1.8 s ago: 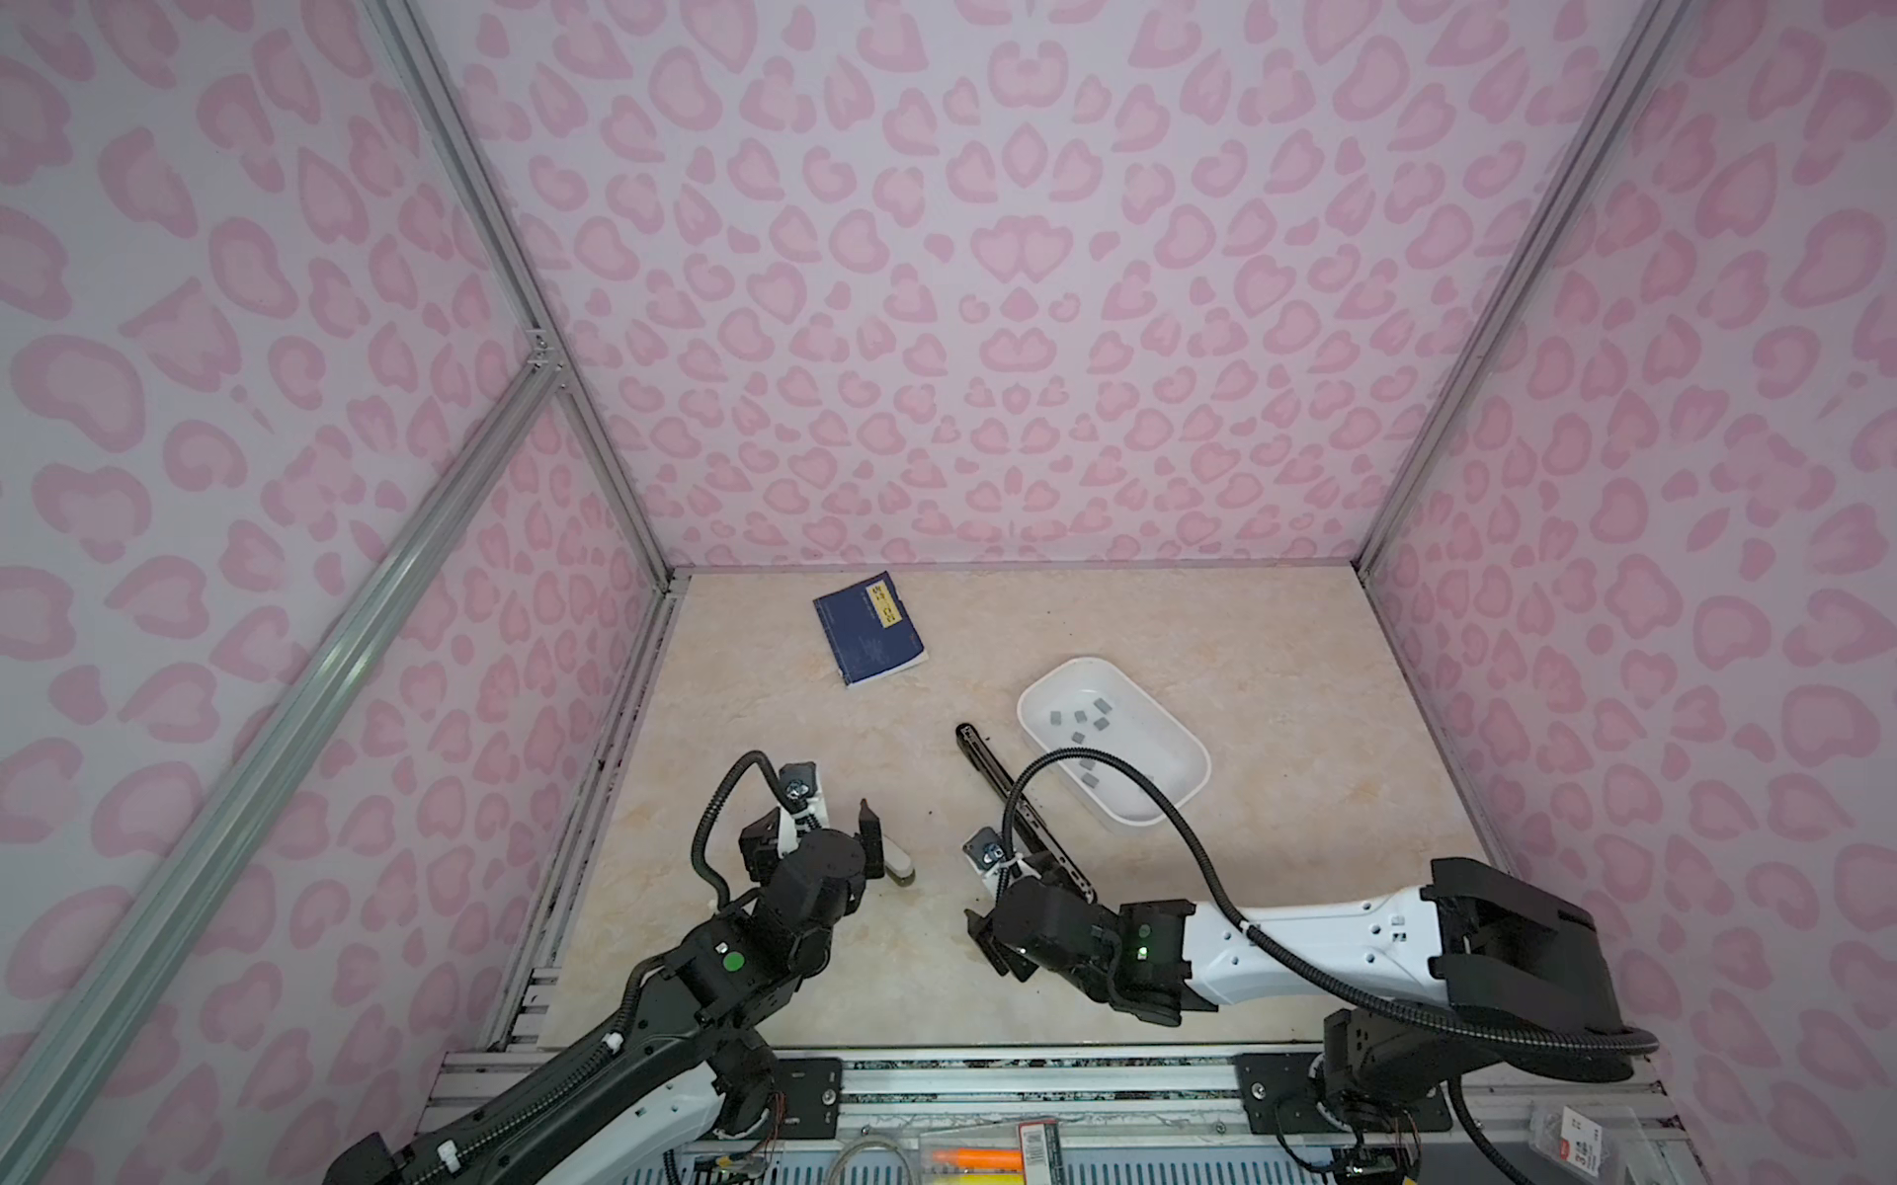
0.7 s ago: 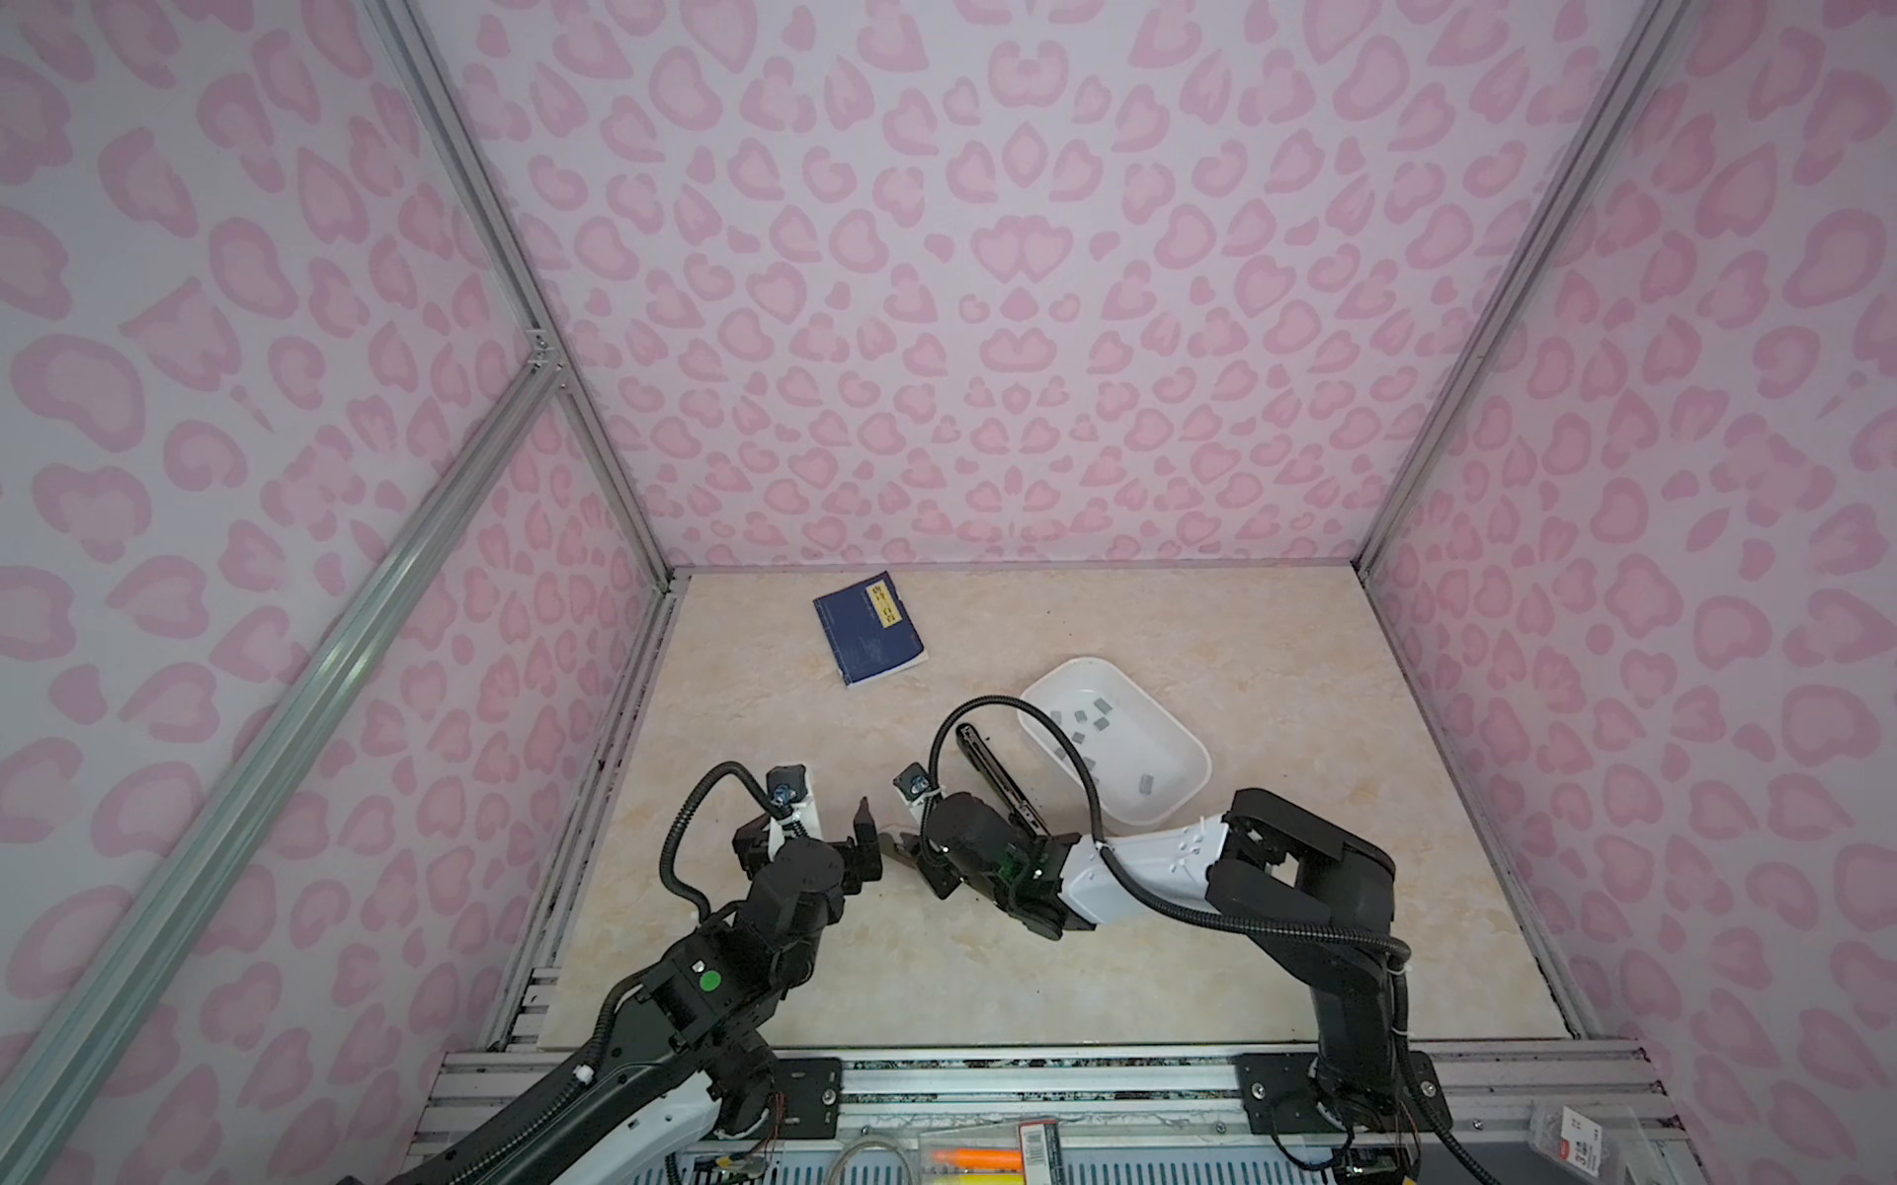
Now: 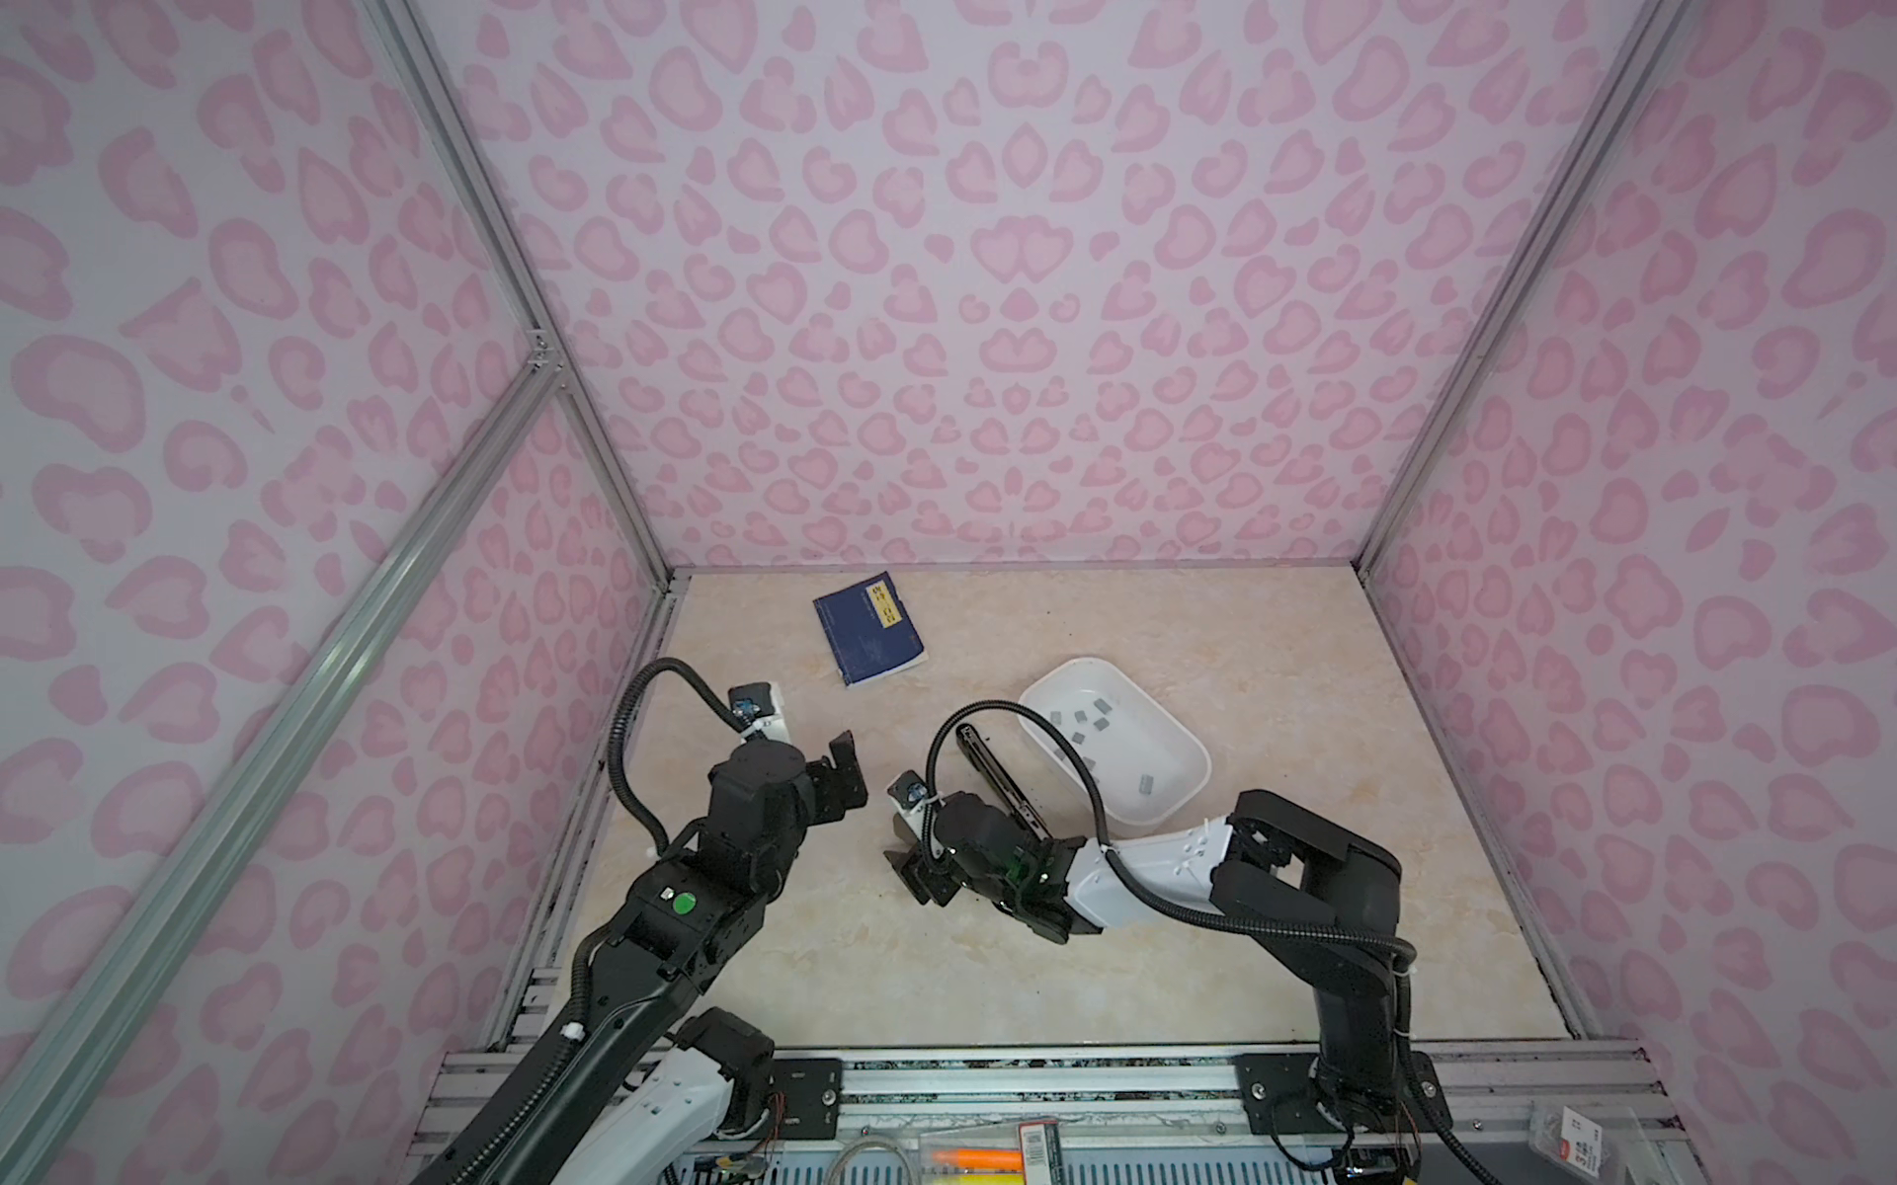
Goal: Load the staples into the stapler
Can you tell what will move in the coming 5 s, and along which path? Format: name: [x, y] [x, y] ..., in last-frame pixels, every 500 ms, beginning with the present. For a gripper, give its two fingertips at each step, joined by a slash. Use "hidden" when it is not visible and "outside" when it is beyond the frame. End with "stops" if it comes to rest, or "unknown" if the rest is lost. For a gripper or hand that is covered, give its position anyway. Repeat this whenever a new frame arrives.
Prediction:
small beige stapler: [901, 859] hidden hidden [928, 901] [943, 901] [951, 898] [954, 895] [957, 892] [957, 892] [957, 892] hidden
robot's left gripper: [768, 751]/[850, 736] [745, 776]/[823, 753] [735, 772]/[816, 749] [721, 778]/[801, 752] [722, 779]/[802, 753] [723, 779]/[803, 754] [766, 775]/[844, 762] [782, 771]/[859, 761] [791, 773]/[867, 765] [869, 792]/[937, 806] [938, 844]/[1001, 877]
robot's right gripper: [886, 854]/[925, 811] [904, 847]/[923, 823] [906, 865]/[916, 850] [937, 898]/[941, 883] [950, 927]/[951, 890] [936, 962]/[949, 903] [964, 949]/[1002, 898] [939, 932]/[981, 889] [964, 901]/[997, 873] [1002, 890]/[1040, 859] [1045, 894]/[1084, 864]

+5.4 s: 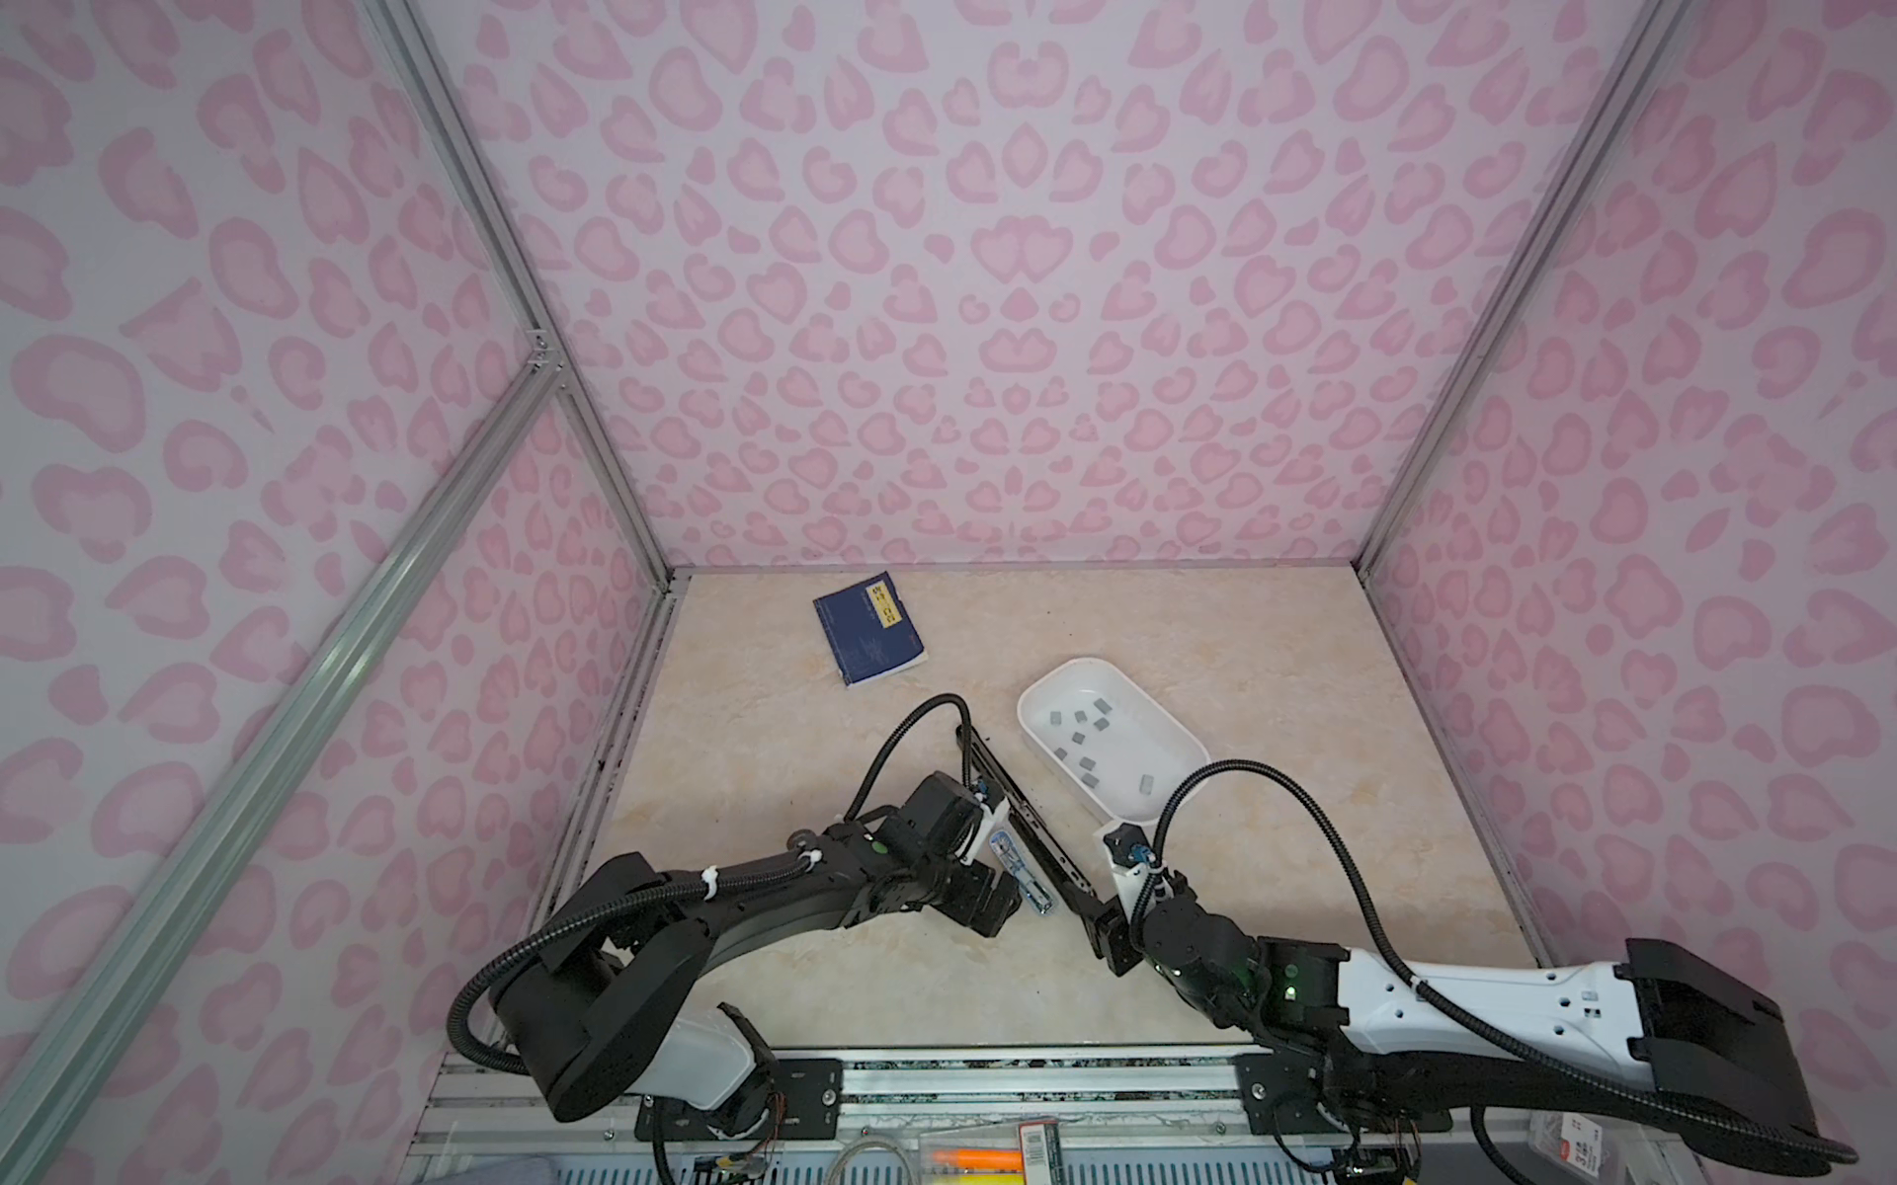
small beige stapler: hidden hidden hidden hidden hidden hidden [1049, 862] [1023, 862] [1005, 853] [1034, 845] [1031, 850]
robot's left gripper: [960, 870]/[1018, 906] [961, 896]/[1017, 933] [961, 905]/[1011, 943] [971, 904]/[995, 922] [994, 882]/[1009, 894] [1040, 827]/[1053, 844] [1033, 849]/[1044, 867] [1004, 838]/[1018, 856] [998, 828]/[1012, 845] [1016, 840]/[1029, 858] [1013, 842]/[1026, 861]
robot's right gripper: [1068, 885]/[1107, 858] [1077, 881]/[1115, 857] [1069, 885]/[1106, 861] [1069, 887]/[1106, 862] [1066, 881]/[1101, 858] [1069, 824]/[1102, 809] [1039, 842]/[1067, 827] [1010, 887]/[1036, 866] [1044, 860]/[1060, 844] [1037, 820]/[1038, 819] [1033, 820]/[1036, 818]

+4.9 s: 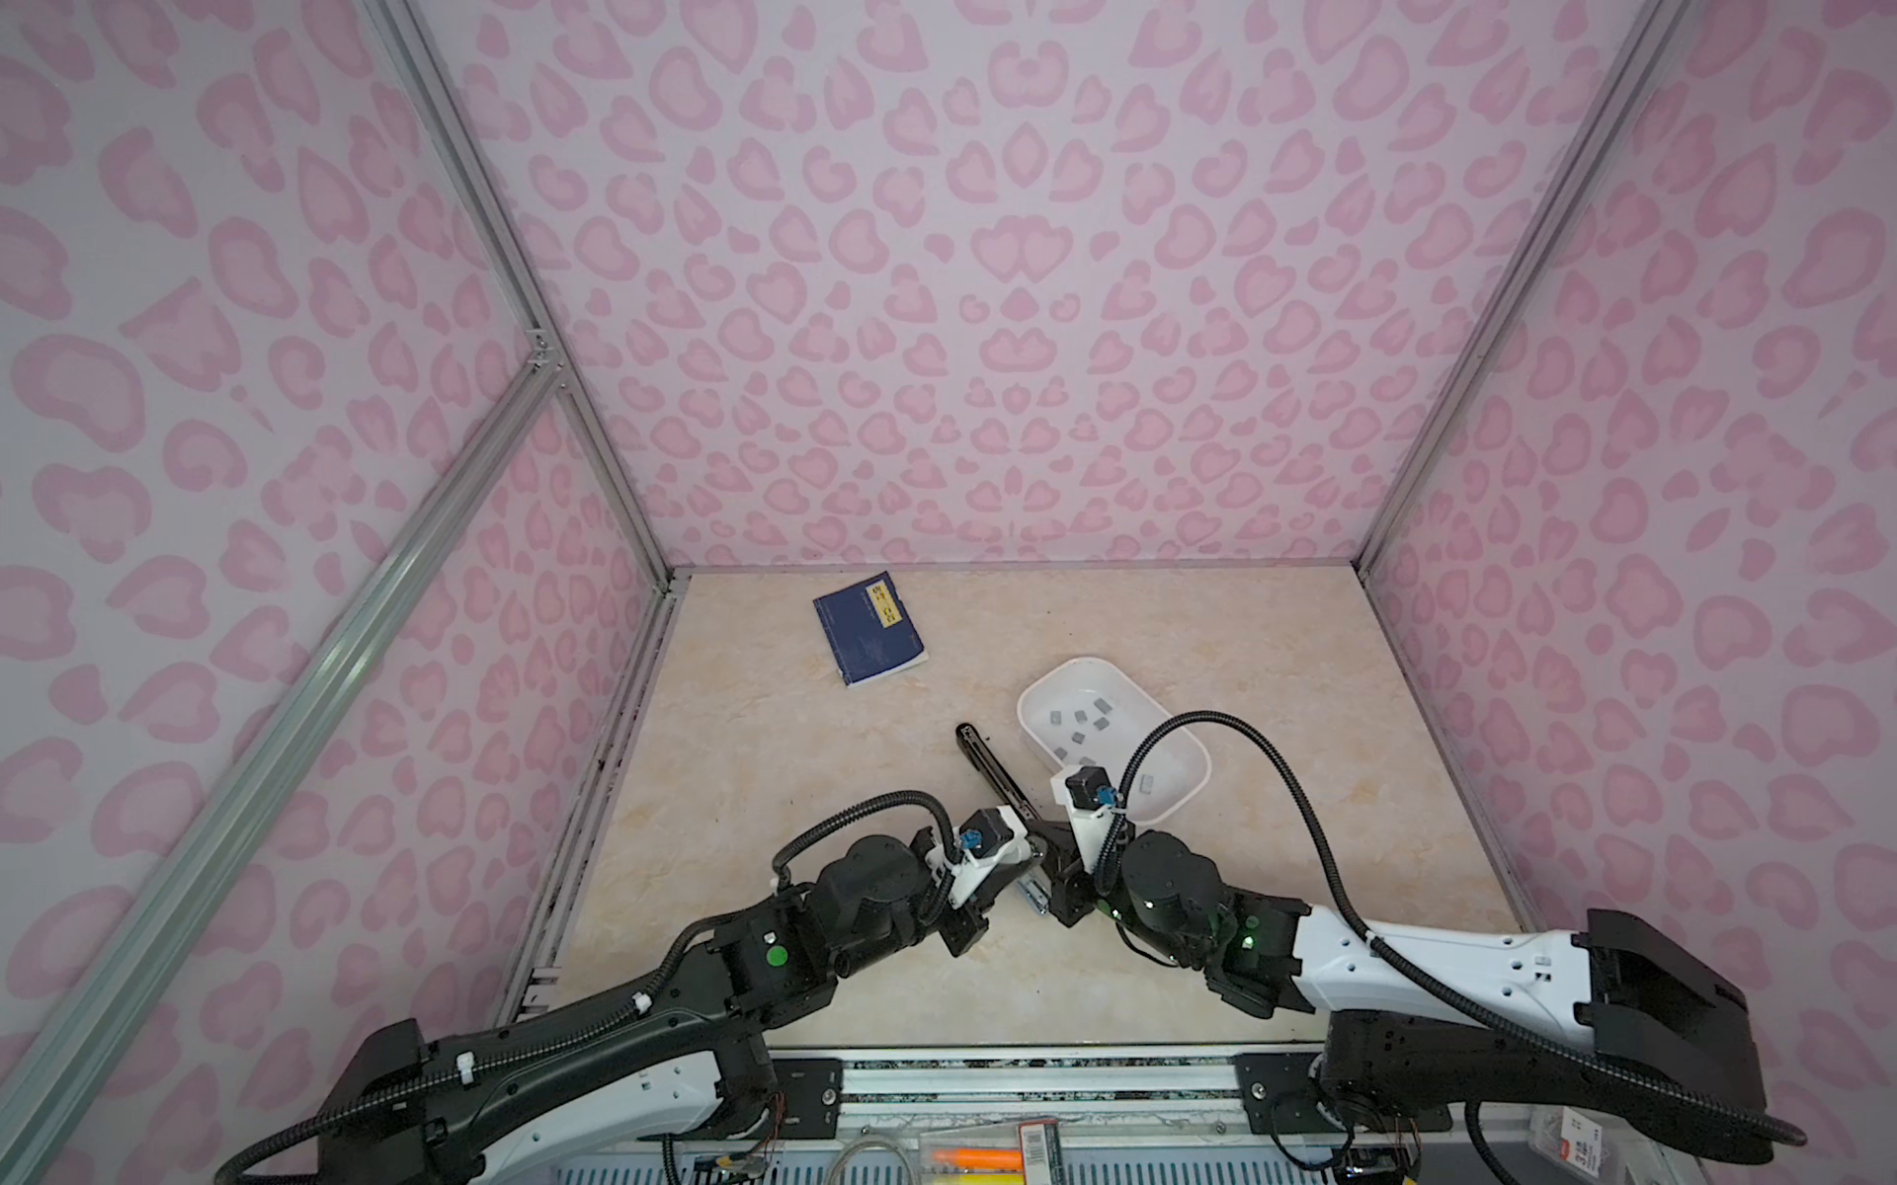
small beige stapler: [1031, 850] [1031, 850] [1018, 853] [997, 853] [1010, 889] [1021, 914] [1023, 921] [1020, 904] [1017, 886] hidden hidden
robot's left gripper: [1014, 843]/[1026, 862] [1014, 842]/[1026, 861] [1003, 838]/[1016, 857] [989, 831]/[1002, 849] [1020, 878]/[1028, 900] [1031, 909]/[1035, 933] [1036, 919]/[1039, 945] [1026, 890]/[1036, 946] [923, 798]/[988, 868] [803, 777]/[889, 787] [797, 775]/[884, 778]
robot's right gripper: [1025, 826]/[1026, 826] [1034, 829]/[1037, 826] [1000, 874]/[1002, 872] [1005, 892]/[1027, 869] [1011, 941]/[1042, 856] [1008, 967]/[1018, 889] [1001, 952]/[1004, 919] [1000, 938]/[1003, 915] [996, 900]/[1006, 882] [968, 891]/[982, 879] [955, 881]/[969, 869]

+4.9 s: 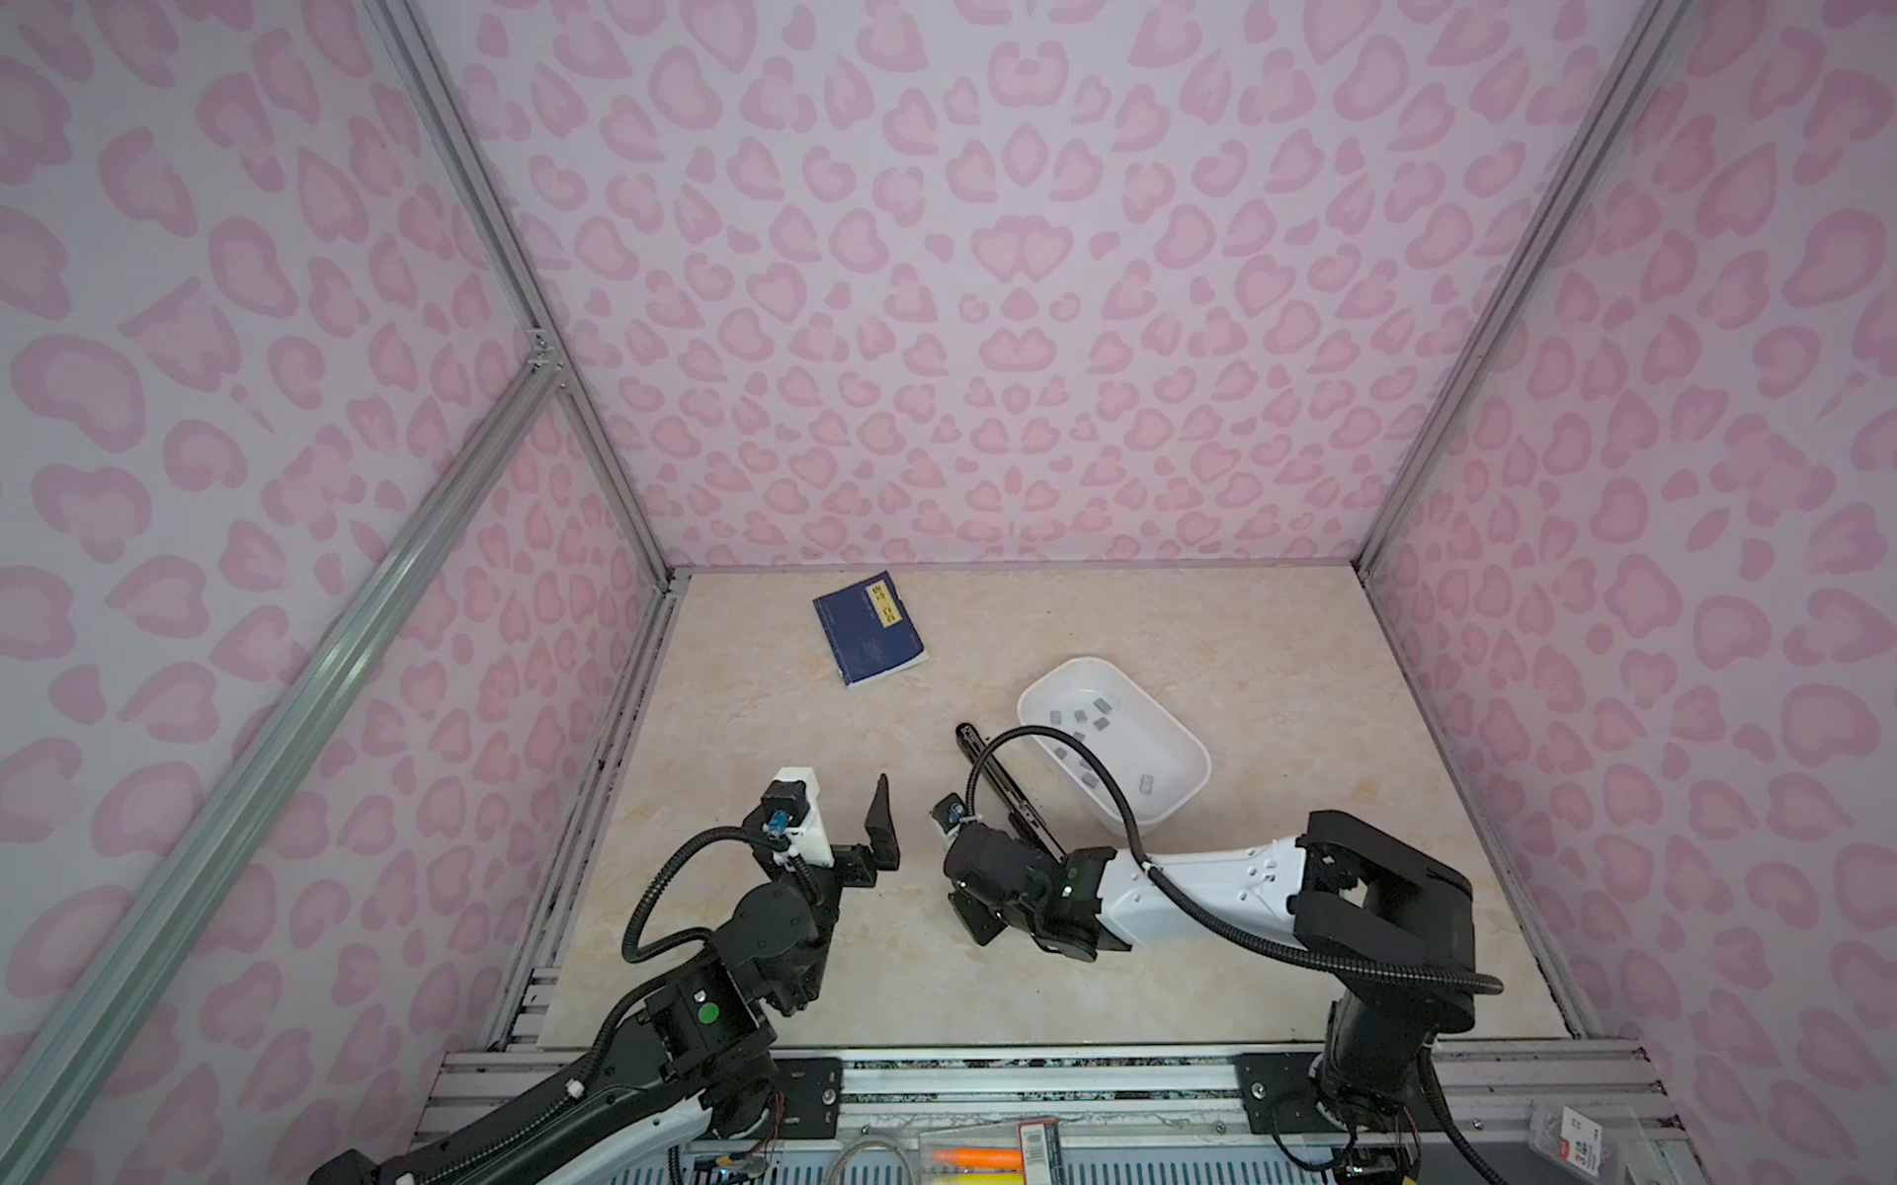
white tray of staples: [1114, 741] [1114, 741] [1114, 741] [1114, 741] [1114, 741] [1113, 742] [1111, 764] [1114, 793] stops
robot's left gripper: [797, 775]/[884, 777] [786, 775]/[873, 774] [785, 777]/[872, 774] [755, 802]/[829, 758] [709, 834]/[785, 785] [739, 846]/[817, 815] [749, 842]/[826, 815] [745, 846]/[821, 818] [746, 847]/[822, 820] [776, 840]/[852, 824] [770, 837]/[847, 819]
robot's right gripper: [957, 885]/[971, 873] [946, 871]/[965, 857] [936, 859]/[969, 834] [1017, 755]/[1049, 742] [1096, 750]/[1119, 744] [1122, 789]/[1144, 783] [1114, 819]/[1134, 813] [1108, 858]/[1129, 850] [1101, 827]/[1125, 819] [1095, 763]/[1122, 756] [1100, 754]/[1126, 746]

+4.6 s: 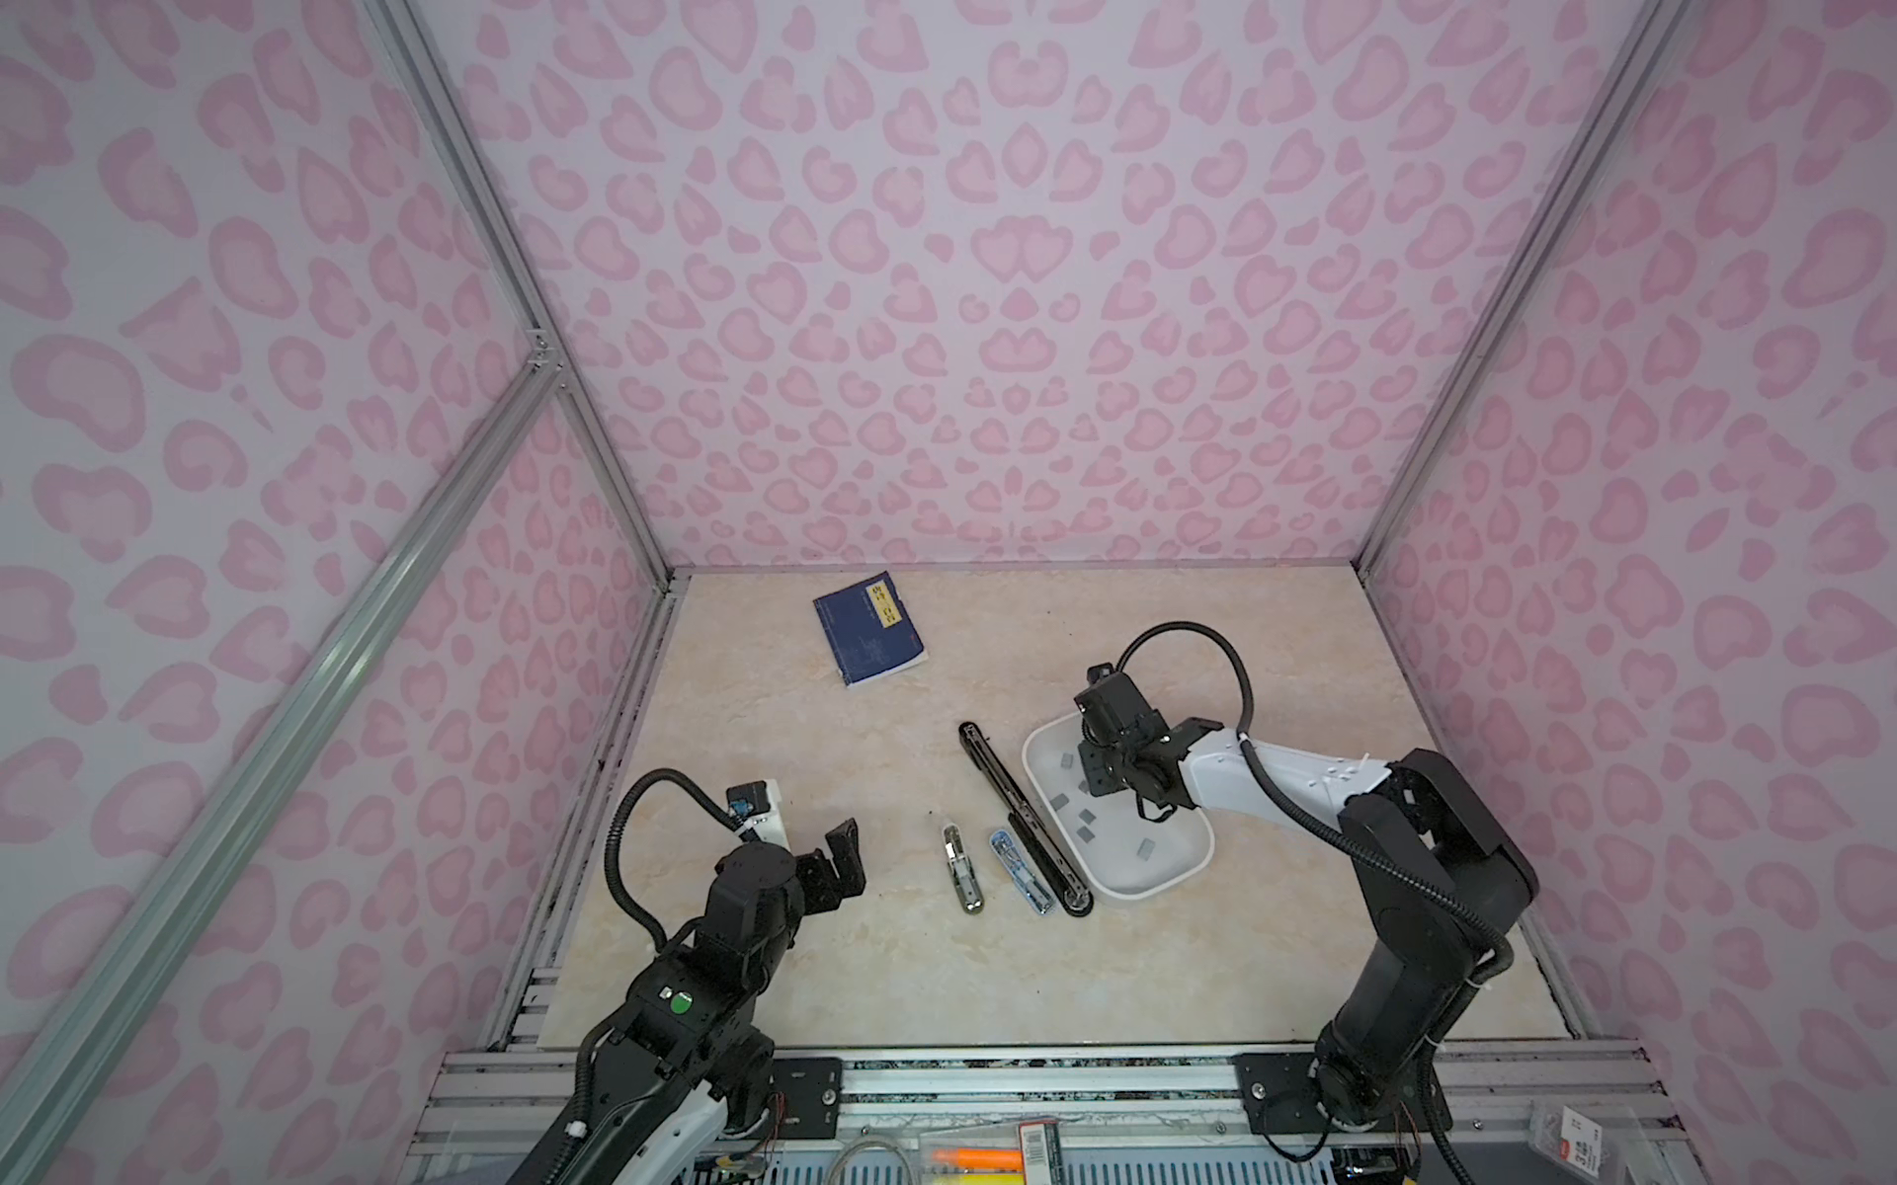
robot's right gripper: [1095, 759]/[1122, 751] [1100, 755]/[1125, 747] [1098, 752]/[1119, 746] [1104, 756]/[1122, 751] [1109, 760]/[1127, 756] [1111, 758]/[1125, 756] [1112, 757]/[1123, 755] [1117, 752]/[1127, 750] [1095, 772]/[1104, 769] [1061, 826]/[1069, 822] [1048, 843]/[1056, 838]

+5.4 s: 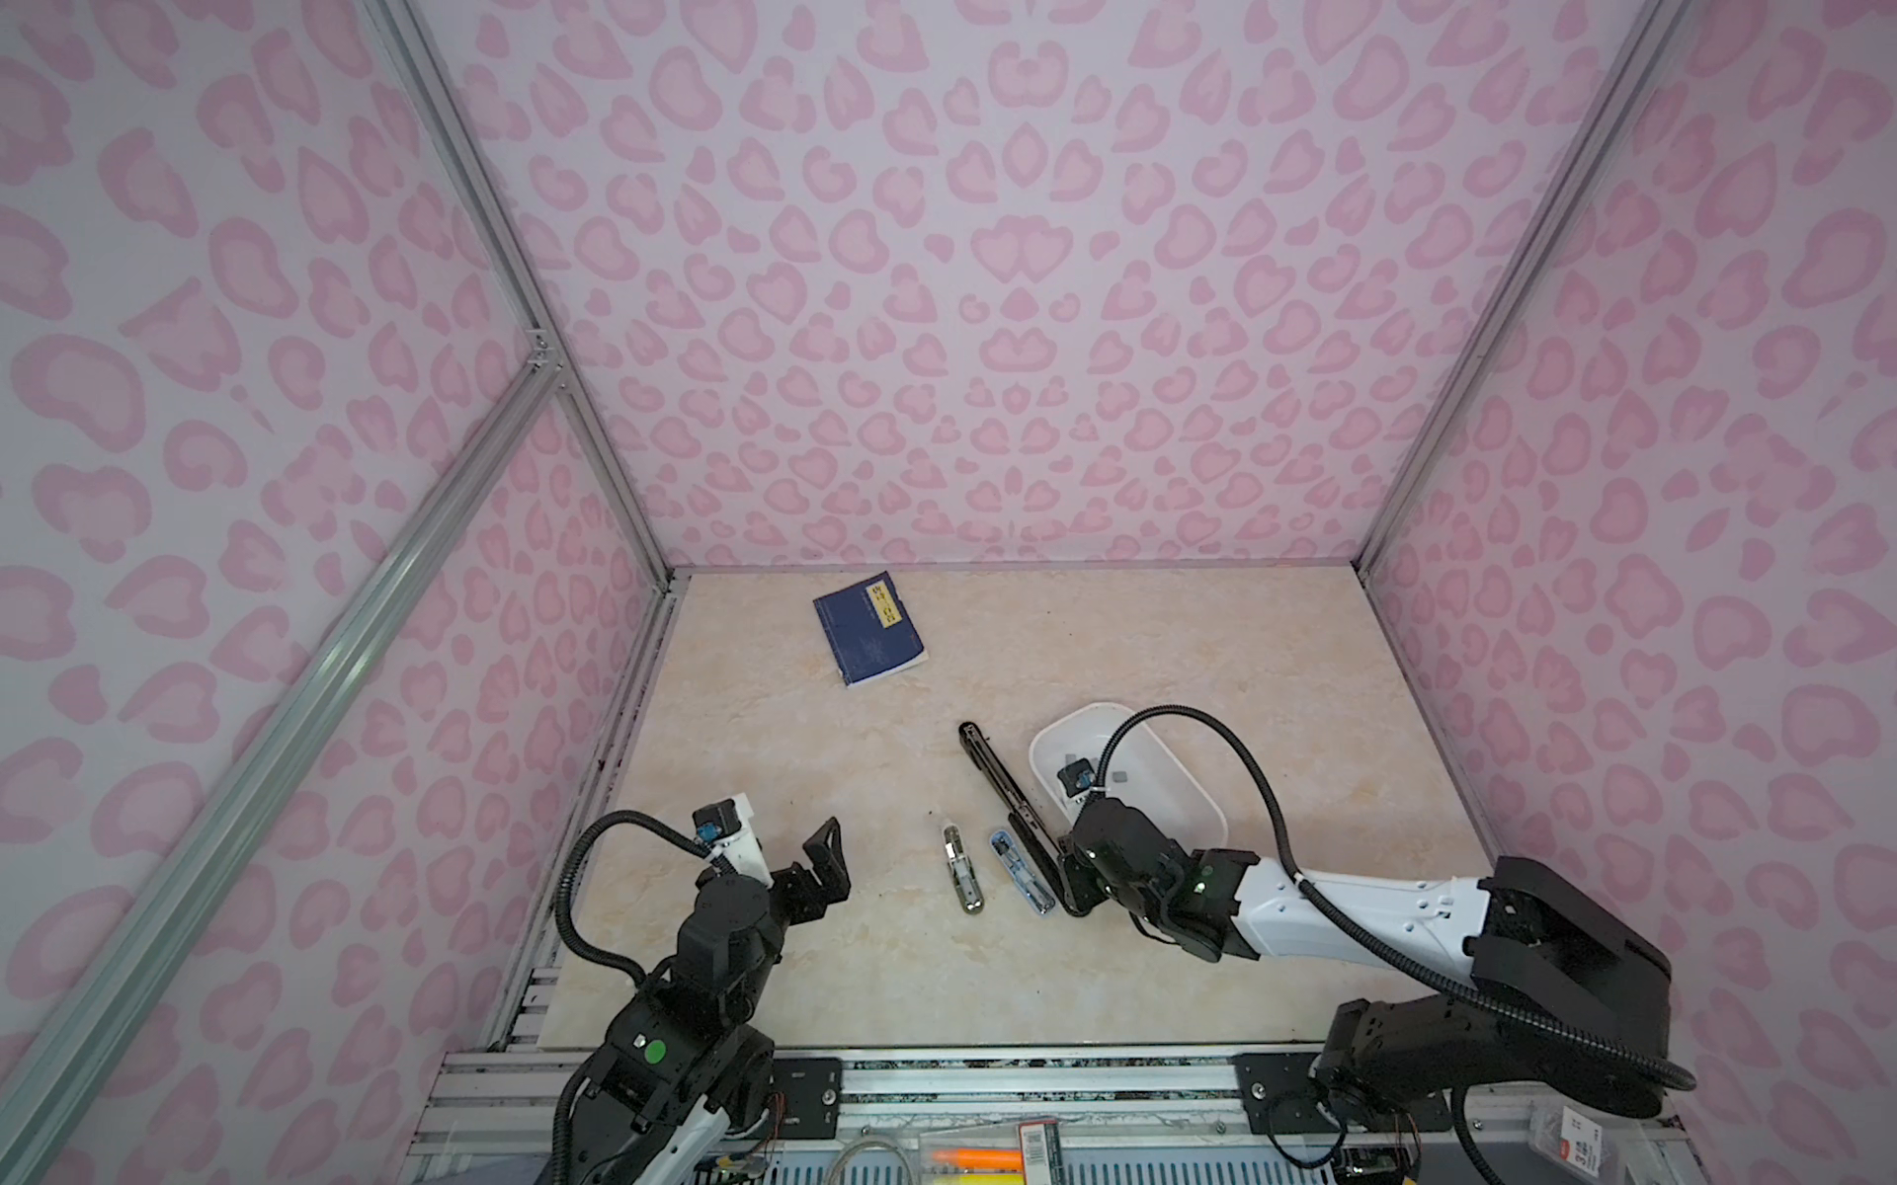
robot's left gripper: [760, 841]/[834, 822] [760, 841]/[834, 822] [761, 841]/[835, 822] [807, 835]/[877, 836] stops
robot's right gripper: [1061, 842]/[1069, 838] [1067, 846]/[1074, 843] [1054, 851]/[1061, 847] [1054, 852]/[1061, 849] [1054, 855]/[1061, 851] [1055, 856]/[1061, 853] [1062, 861]/[1068, 858] [1071, 869]/[1078, 866] [1076, 875]/[1083, 871] [1072, 884]/[1092, 874] [1089, 820]/[1114, 810]

